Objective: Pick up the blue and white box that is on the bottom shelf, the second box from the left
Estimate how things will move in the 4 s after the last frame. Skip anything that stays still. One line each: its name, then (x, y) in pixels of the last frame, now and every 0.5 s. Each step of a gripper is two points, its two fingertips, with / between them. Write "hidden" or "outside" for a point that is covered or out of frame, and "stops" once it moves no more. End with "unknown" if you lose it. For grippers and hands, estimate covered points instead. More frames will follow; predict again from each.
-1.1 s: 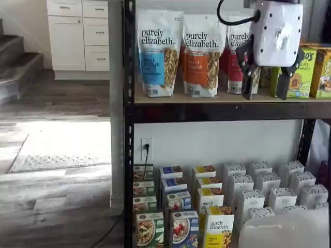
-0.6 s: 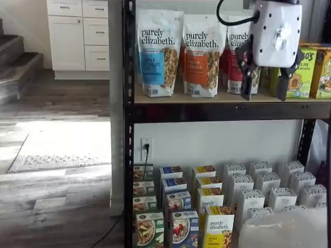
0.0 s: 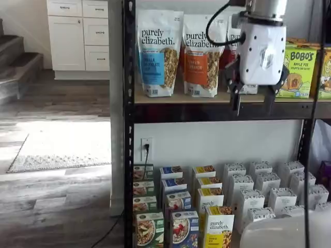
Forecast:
white gripper with black fingers: (236, 114)/(268, 114) (225, 138)/(257, 137) (216, 161)/(246, 160) (206, 178)/(236, 176) (198, 189)/(226, 187) (190, 198)/(217, 196) (184, 207)/(209, 205) (181, 218)/(205, 215) (179, 223)/(203, 221)

